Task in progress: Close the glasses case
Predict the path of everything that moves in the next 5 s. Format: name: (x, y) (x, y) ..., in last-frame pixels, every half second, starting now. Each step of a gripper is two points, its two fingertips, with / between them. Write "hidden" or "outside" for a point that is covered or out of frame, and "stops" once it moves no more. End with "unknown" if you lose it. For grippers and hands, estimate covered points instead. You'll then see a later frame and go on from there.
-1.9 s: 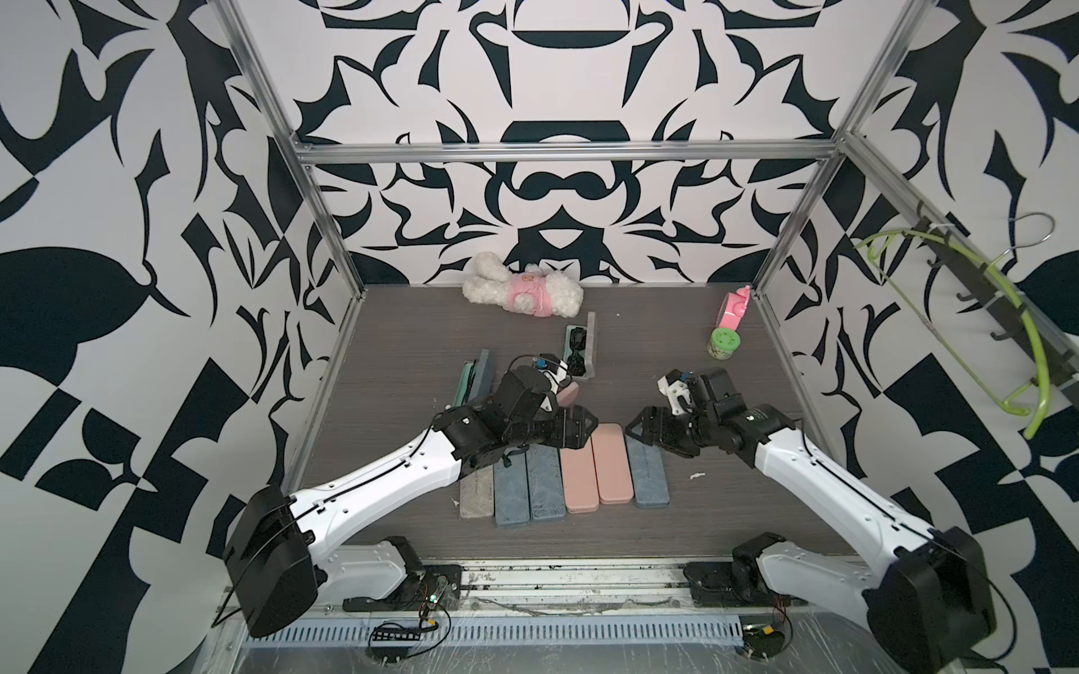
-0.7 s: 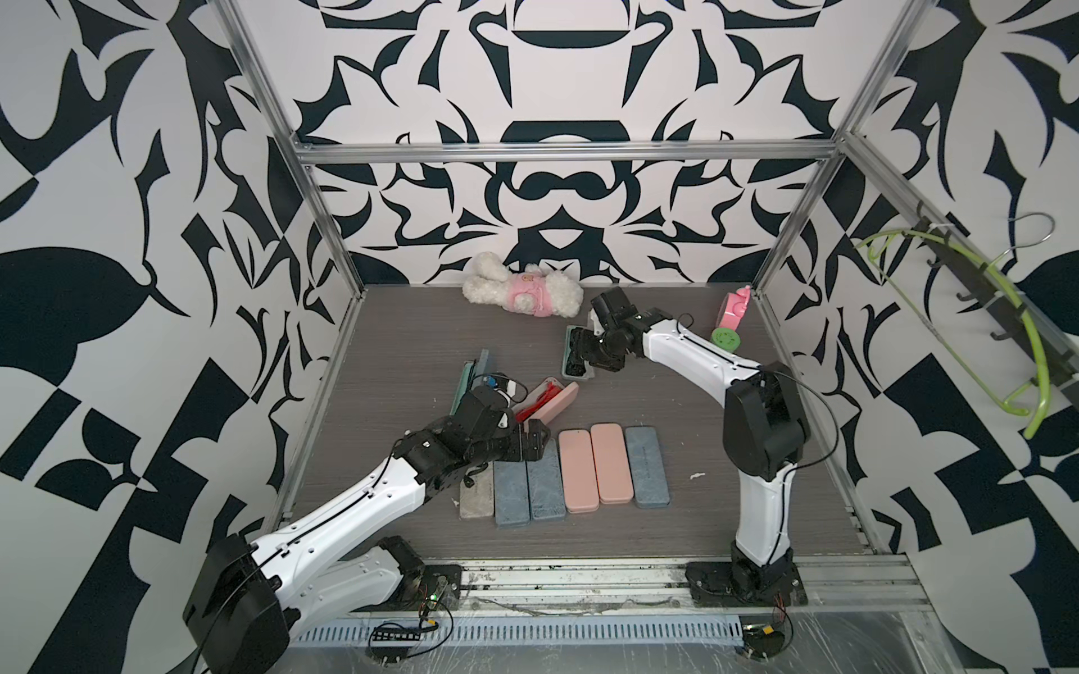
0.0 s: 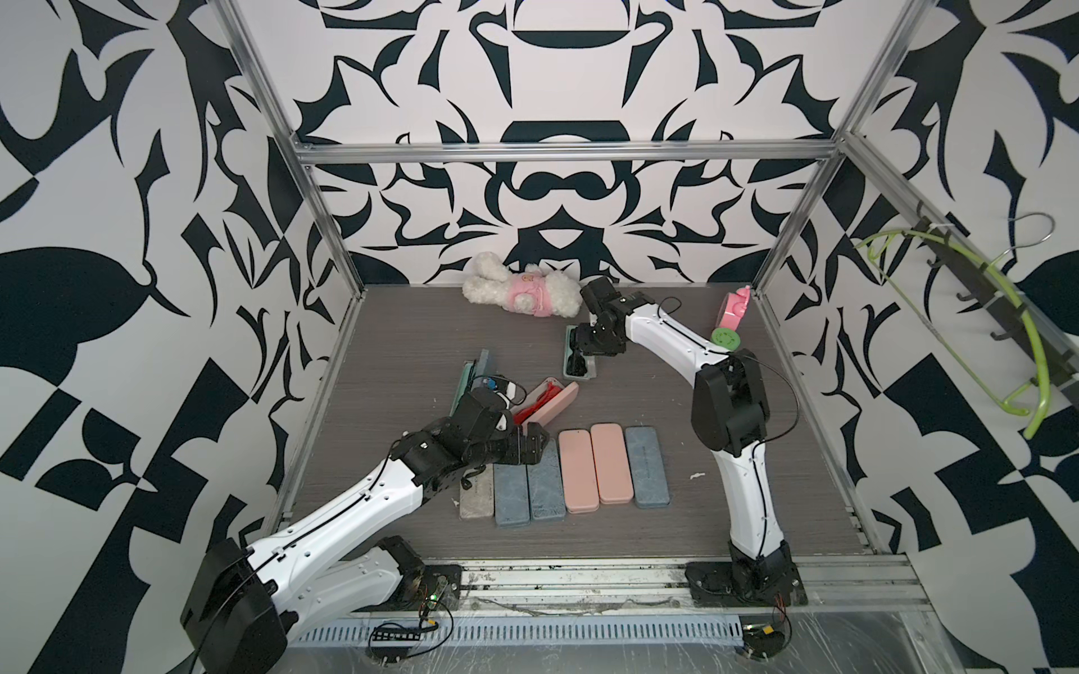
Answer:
gray glasses case with black sunglasses: (580, 350) (584, 352) (588, 352) (615, 357) (645, 367) (673, 393) (684, 424) (687, 447) (687, 461) (687, 466) (691, 469)
left gripper: (541, 453)/(548, 435) (541, 454)/(548, 435) (541, 455)/(548, 436) (543, 458)/(550, 439) (546, 458)/(553, 440) (551, 460)/(559, 443) (557, 463)/(565, 448) stops
right gripper: (578, 345)/(588, 350) (585, 348)/(592, 351) (590, 349)/(597, 352) (618, 357)/(625, 359) (651, 370)/(657, 372) (681, 395)/(688, 397) (690, 423)/(697, 425) (691, 449)/(698, 451) (689, 467)/(695, 469) (686, 475)/(693, 477) (691, 478)/(698, 480)

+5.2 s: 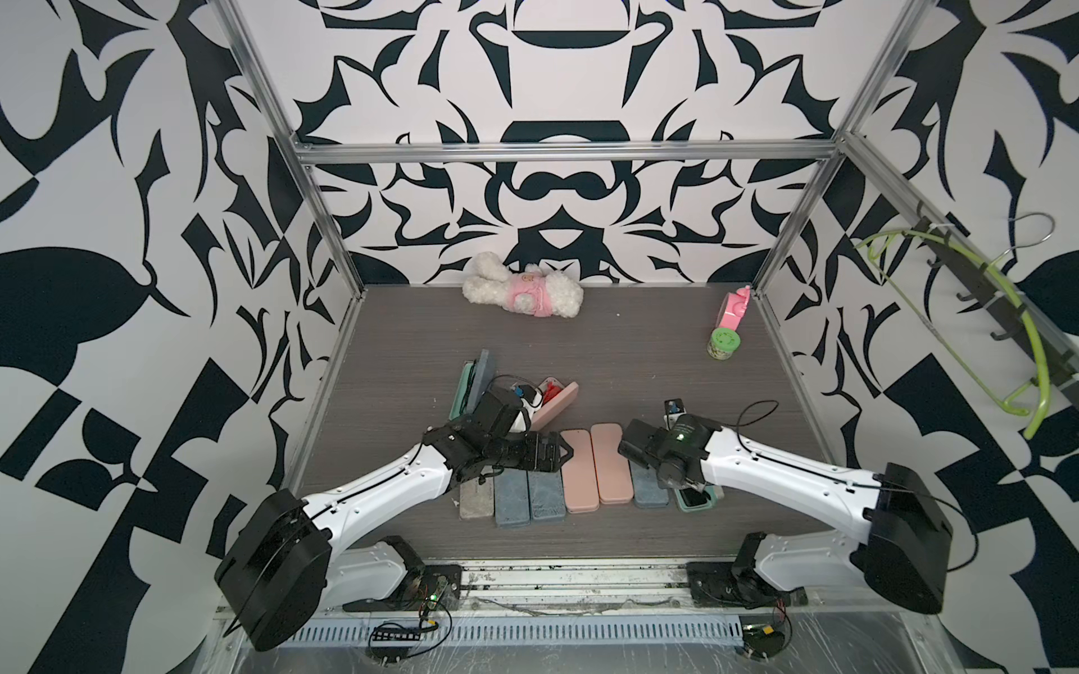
left gripper: (565, 462)/(575, 450) (593, 448)/(600, 438) (626, 463)/(633, 454) (642, 470)/(649, 463) (644, 473)/(651, 466) (643, 474)/(651, 468) (644, 482)/(653, 477) (668, 465)/(677, 459) (663, 465)/(671, 459) (655, 472)/(663, 467) (654, 477)/(662, 472)
right gripper: (695, 479)/(701, 480) (696, 470)/(705, 475) (693, 479)/(700, 484) (686, 481)/(694, 486) (681, 475)/(690, 481) (679, 465)/(687, 473) (682, 462)/(690, 470) (692, 462)/(699, 470) (698, 457)/(705, 466) (702, 460)/(708, 469) (705, 465)/(710, 473)

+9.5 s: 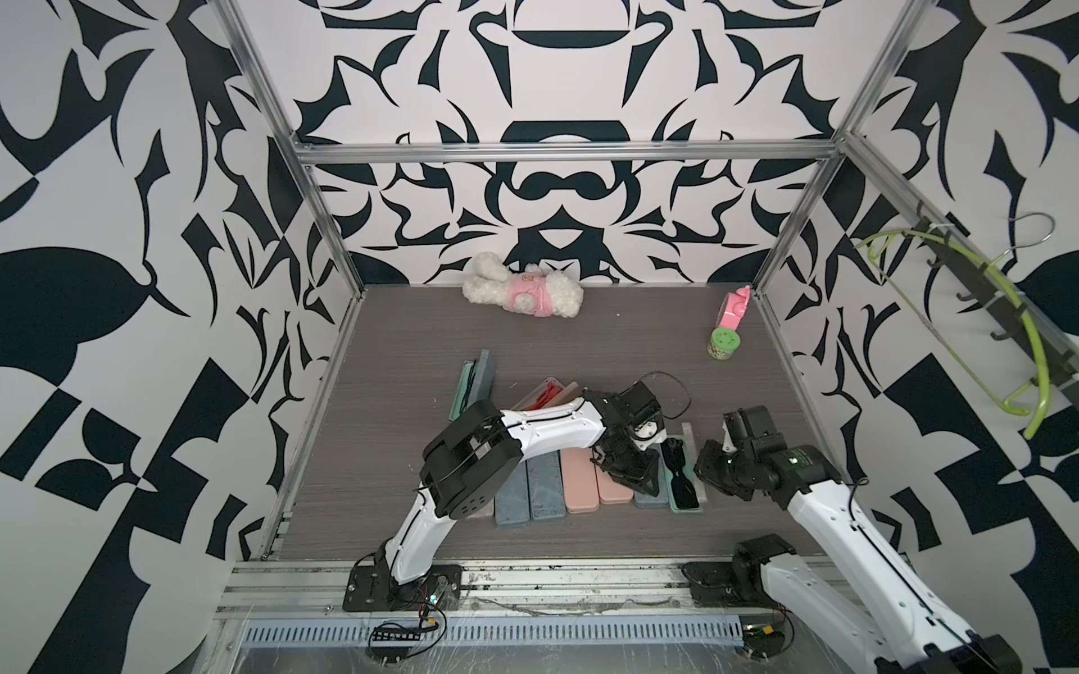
left gripper: (651, 494)/(659, 490) (651, 494)/(659, 490) (651, 494)/(659, 490) (651, 494)/(659, 490) (651, 494)/(659, 490) (654, 494)/(662, 490) (657, 469)/(666, 462) (656, 442)/(666, 432) (637, 420)/(648, 410) (619, 398)/(629, 388) (578, 366)/(585, 354)
right gripper: (695, 465)/(700, 473) (692, 465)/(697, 473) (688, 465)/(694, 473) (682, 465)/(689, 473) (682, 473)/(689, 480) (681, 474)/(688, 480) (681, 463)/(689, 471) (680, 451)/(689, 460) (675, 440)/(684, 450) (670, 429)/(680, 440) (614, 415)/(623, 425)

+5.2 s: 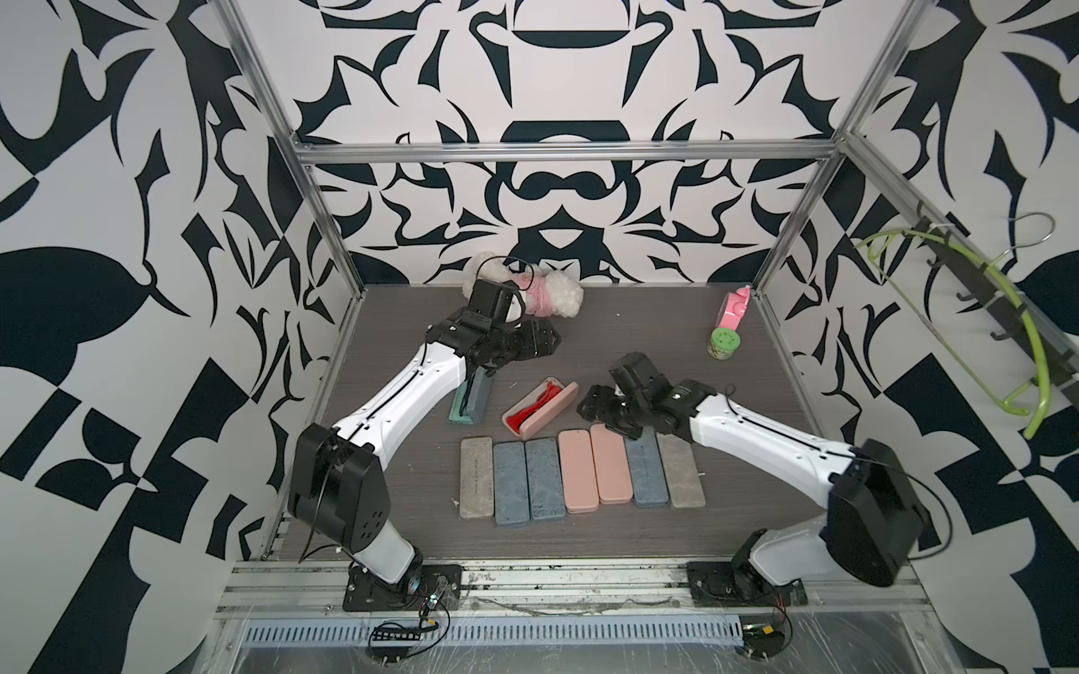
pink glasses case with red sunglasses: (541, 408) (541, 408) (537, 406) (536, 402) (559, 392) (598, 380) (625, 382) stops
left gripper: (555, 350)/(560, 337) (548, 352)/(553, 339) (548, 353)/(553, 339) (549, 355)/(554, 341) (551, 356)/(558, 343) (558, 361)/(566, 349) (572, 371)/(580, 361) (584, 382)/(591, 373) (589, 388)/(597, 382) stops
right gripper: (578, 408)/(587, 418) (545, 399)/(555, 409) (545, 398)/(552, 405) (552, 395)/(557, 400) (578, 382)/(583, 388) (617, 366)/(622, 370) (641, 362)/(647, 366) stops

